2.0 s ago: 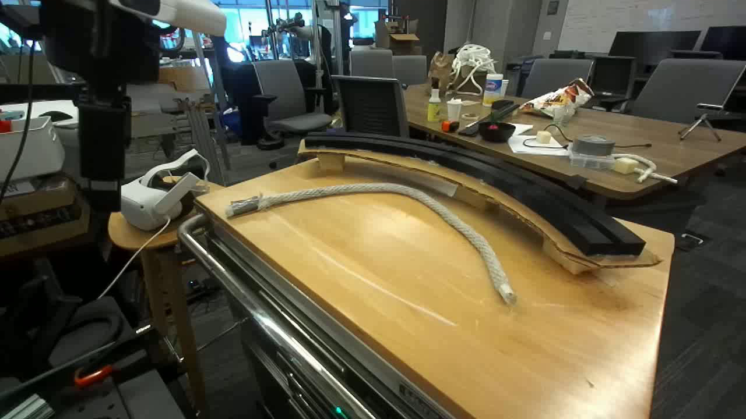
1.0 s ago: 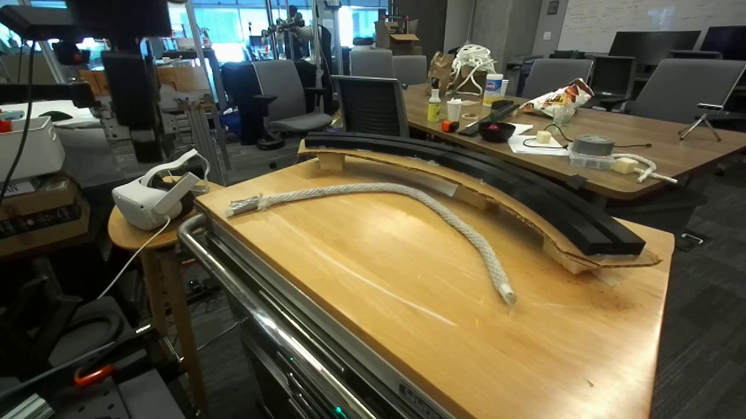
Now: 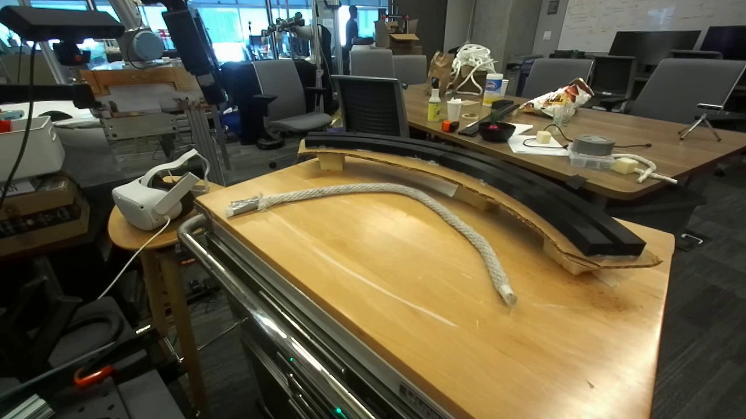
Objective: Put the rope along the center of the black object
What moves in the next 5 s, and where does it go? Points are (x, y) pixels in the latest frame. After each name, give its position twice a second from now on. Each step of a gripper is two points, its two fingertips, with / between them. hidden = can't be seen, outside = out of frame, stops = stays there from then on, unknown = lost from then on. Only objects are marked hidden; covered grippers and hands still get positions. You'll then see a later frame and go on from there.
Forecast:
white braided rope: (399, 192) (399, 192) (399, 192) (399, 192) (399, 192) (402, 189) (394, 186) (383, 179) (386, 194) (388, 199) (392, 206)
gripper: (217, 103)/(219, 90) (250, 140)/(245, 127) (288, 180)/(281, 162) (291, 199)/(285, 180) (289, 206)/(285, 196) (294, 194)/(293, 193) (299, 112)/(298, 111) (319, 90)/(319, 88) (343, 101)/(343, 99) (353, 103)/(354, 102) (352, 120)/(353, 119)

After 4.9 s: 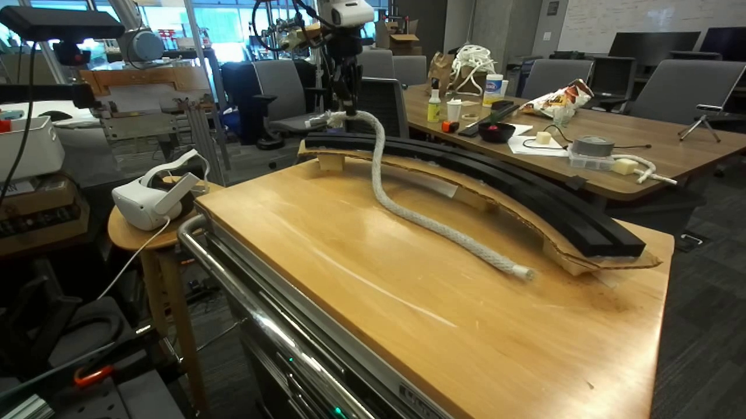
white braided rope: (390, 204) (398, 212) stops
gripper: (351, 114)/(352, 113) (355, 131)/(356, 130) (358, 127)/(359, 126) (352, 136)/(353, 135) (348, 121)/(351, 116) (350, 53)/(366, 48) (335, 45)/(355, 41) (356, 53)/(384, 47) (428, 101)/(471, 89) (423, 118)/(465, 107) (440, 205)/(484, 192)

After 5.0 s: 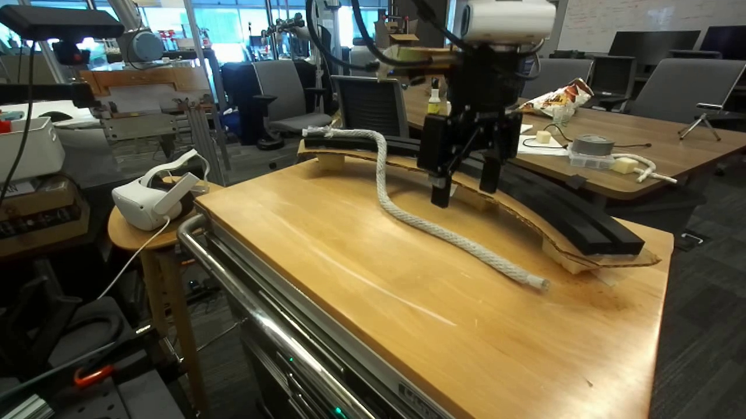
white braided rope: (400, 215) (400, 215) (400, 215) (400, 215) (400, 215) (411, 205) (427, 170) (421, 157) (438, 126) (441, 120) (444, 115)
gripper: (440, 205)/(484, 192) (456, 255)/(495, 243) (462, 268)/(494, 257) (473, 269)/(503, 257) (489, 267)/(495, 264) (500, 234)/(505, 231) (507, 132)/(513, 128) (487, 102)/(493, 98) (505, 35)/(510, 30) (501, 23)/(506, 18) (498, 14)/(503, 8)

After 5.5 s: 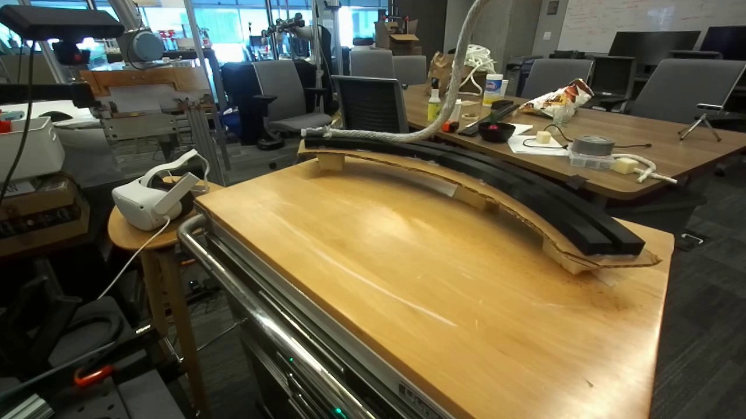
white braided rope: (446, 109) (451, 112) (457, 116) (469, 124) (475, 131) (479, 135) (483, 138) (484, 142) stops
gripper: outside (524, 1)/outside (538, 13)/(541, 7) (565, 32)/(569, 26) (571, 50)/(575, 44) (576, 58)/(580, 53) (575, 68)/(578, 63) (578, 77)/(581, 72) (577, 80)/(581, 76) stops

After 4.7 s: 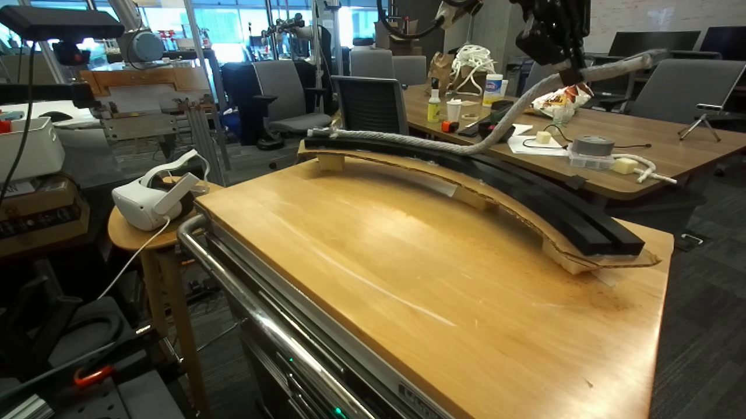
white braided rope: (484, 144) (482, 148) (480, 152) stops
gripper: (575, 82)/(579, 78) (575, 85)/(579, 81) (571, 109)/(576, 105) (567, 127)/(572, 124) (574, 115)/(578, 111) (585, 128)/(589, 124) (587, 147)/(591, 143) (579, 155)/(584, 152) (580, 149)/(585, 146) (587, 152)/(591, 148) (591, 158)/(595, 154)

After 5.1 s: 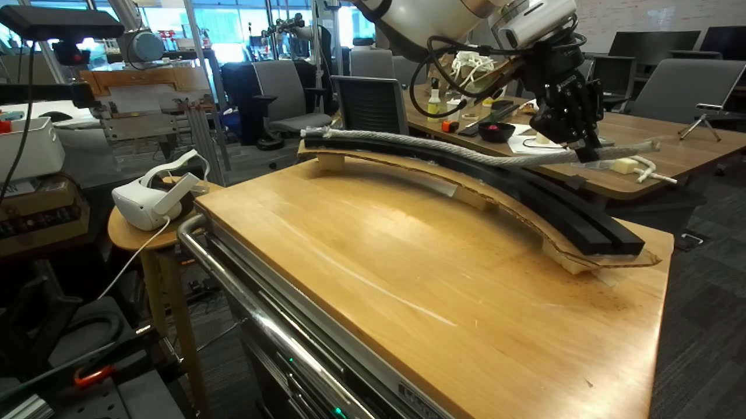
white braided rope: (480, 157) (479, 157) (473, 155) (469, 154) (465, 152) (462, 151) stops
gripper: (591, 160)/(595, 157) (589, 172)/(594, 169) (572, 177)/(578, 175) (562, 180)/(567, 178) (556, 196)/(562, 194) (549, 199)/(555, 198) (552, 193)/(558, 192) (552, 195)/(558, 194) (551, 195)/(563, 193) (540, 188)/(580, 180) (540, 146)/(583, 146)

